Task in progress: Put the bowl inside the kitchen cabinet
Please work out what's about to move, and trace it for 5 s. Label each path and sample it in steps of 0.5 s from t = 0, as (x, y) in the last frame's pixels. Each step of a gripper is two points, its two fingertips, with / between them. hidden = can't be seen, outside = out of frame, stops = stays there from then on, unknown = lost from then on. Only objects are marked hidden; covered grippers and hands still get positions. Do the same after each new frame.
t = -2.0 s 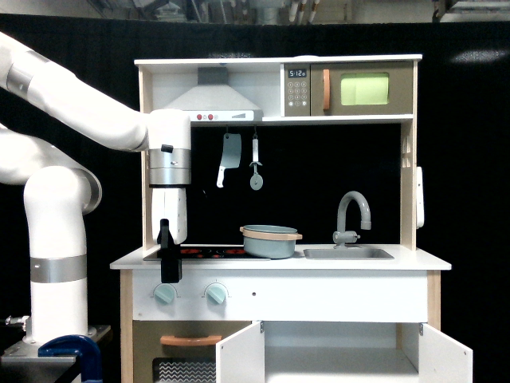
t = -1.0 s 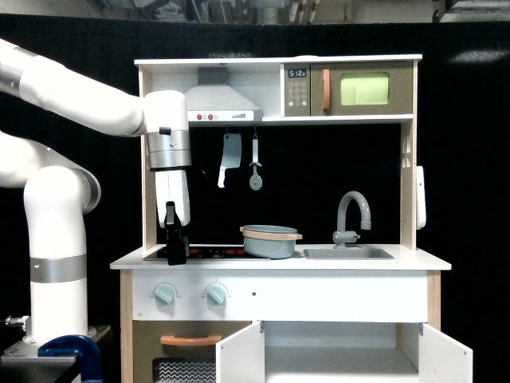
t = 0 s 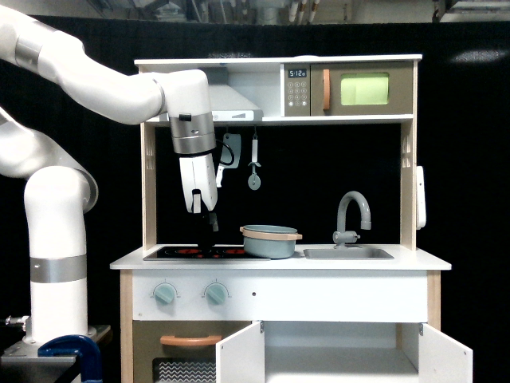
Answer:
gripper: (210, 227)/(208, 245) (222, 211)/(218, 230) (233, 204)/(225, 227) (239, 209)/(236, 234) (241, 212)/(243, 237) (245, 209)/(246, 235) (251, 205)/(249, 230) (258, 209)/(255, 234) (263, 214)/(261, 239) (268, 219)/(266, 244) (272, 235)/(272, 240)

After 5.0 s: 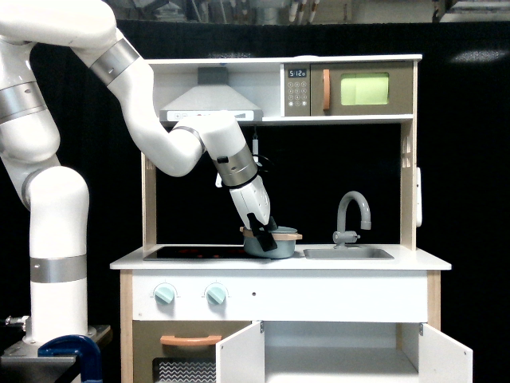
gray-green bowl with tan handles: (270, 242) (269, 235) (269, 233) (269, 232) (262, 249) (255, 265) (255, 308) (273, 332) (289, 349) (302, 353) (316, 354)
gripper: (272, 235)/(272, 240) (273, 239)/(273, 239) (273, 238)/(273, 238) (271, 239)/(271, 239) (264, 251)/(264, 251) (257, 280)/(257, 280) (257, 324)/(257, 324) (274, 348)/(274, 348) (291, 364)/(291, 364) (308, 370)/(308, 370) (318, 372)/(318, 372)

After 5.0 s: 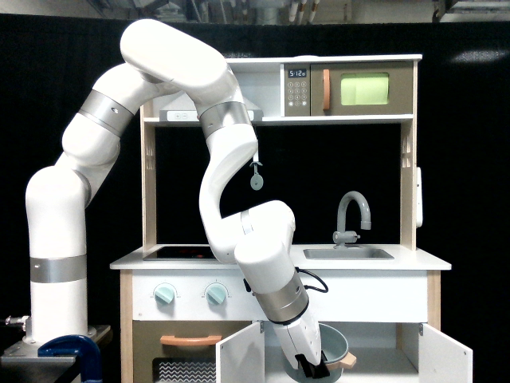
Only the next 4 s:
gray-green bowl with tan handles: (316, 354) (319, 359) (323, 363) (322, 361) (322, 358) (316, 368) stops
gripper: (318, 372)/(318, 372) (324, 375)/(324, 375) (329, 376)/(329, 376) (328, 372)/(328, 372) (324, 353)/(327, 381) (321, 349)/outside (318, 350)/outside (315, 342)/(318, 378) (310, 334)/(312, 371)

